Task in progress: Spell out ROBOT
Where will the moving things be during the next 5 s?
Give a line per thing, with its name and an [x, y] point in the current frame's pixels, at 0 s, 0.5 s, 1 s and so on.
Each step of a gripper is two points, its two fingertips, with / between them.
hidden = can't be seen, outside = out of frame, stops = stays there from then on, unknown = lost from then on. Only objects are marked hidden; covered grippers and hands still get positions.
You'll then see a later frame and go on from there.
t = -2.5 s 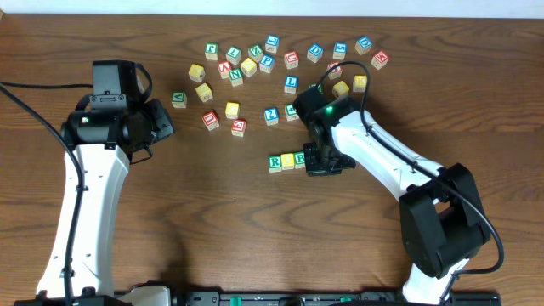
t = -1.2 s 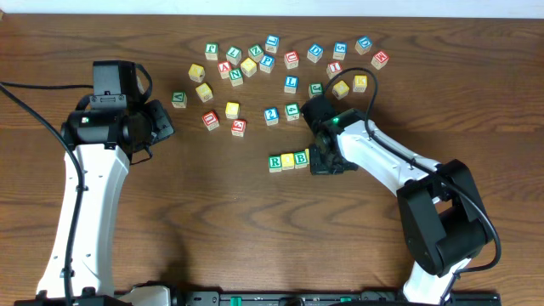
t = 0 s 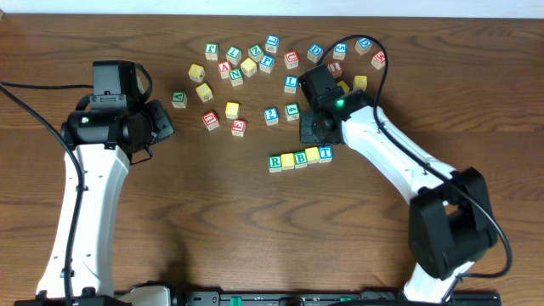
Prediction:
robot's right gripper: [316, 132]/[316, 132] [313, 137]/[313, 137] [313, 139]/[313, 139] [312, 139]/[312, 139] [304, 132]/[304, 132] [307, 147]/[307, 147] [300, 168]/[300, 168] [302, 169]/[302, 169] [301, 167]/[301, 167] [295, 174]/[295, 174] [288, 174]/[288, 174]

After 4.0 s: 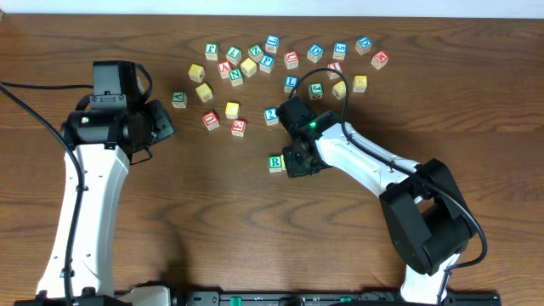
robot's left gripper: [152, 127]/[160, 124] [152, 127]/[160, 124] [152, 127]/[160, 124] [152, 127]/[160, 124] [152, 128]/[160, 124] [152, 127]/[160, 124] [152, 127]/[160, 124] [152, 127]/[160, 124] [152, 127]/[160, 124] [142, 124]/[151, 121] [140, 125]/[148, 122]
robot's right gripper: [301, 167]/[301, 167] [296, 174]/[296, 174] [288, 174]/[288, 174] [288, 173]/[288, 173] [278, 181]/[278, 181] [274, 176]/[274, 176] [274, 175]/[274, 175] [274, 173]/[274, 173] [272, 171]/[272, 171] [254, 164]/[254, 164] [259, 164]/[259, 164]

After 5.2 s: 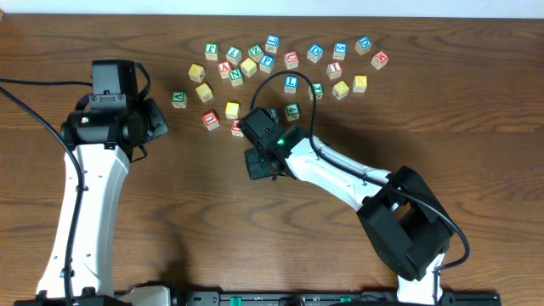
robot's right gripper: [261, 164]/[261, 164] [265, 164]/[265, 164] [266, 165]/[266, 165] [268, 156]/[268, 156] [322, 140]/[323, 140] [331, 132]/[331, 132] [327, 137]/[327, 137] [323, 137]/[323, 137] [315, 134]/[315, 134] [315, 134]/[315, 134] [308, 133]/[308, 133]

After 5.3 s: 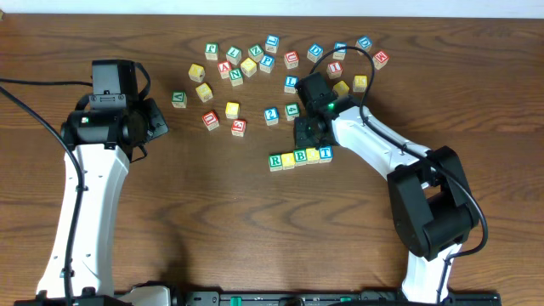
robot's left gripper: [140, 125]/[148, 122] [140, 125]/[148, 122] [140, 125]/[148, 122] [138, 125]/[149, 121] [122, 133]/[165, 117] stops
robot's right gripper: [307, 137]/[307, 137] [308, 142]/[308, 142] [308, 144]/[308, 144] [314, 133]/[316, 133] [348, 96]/[385, 97] [371, 103]/[421, 107] [372, 107]/[424, 108] [388, 114]/[439, 113] [395, 161]/[442, 159] [387, 173]/[431, 171] [383, 175]/[426, 173]

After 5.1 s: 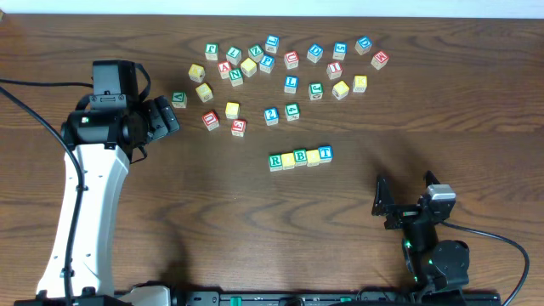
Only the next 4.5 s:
robot's left gripper: [122, 133]/[165, 117] [122, 133]/[165, 117] [122, 133]/[165, 117] [113, 133]/[158, 116] [98, 149]/[145, 130] [106, 167]/[151, 153] [114, 179]/[160, 167] stops

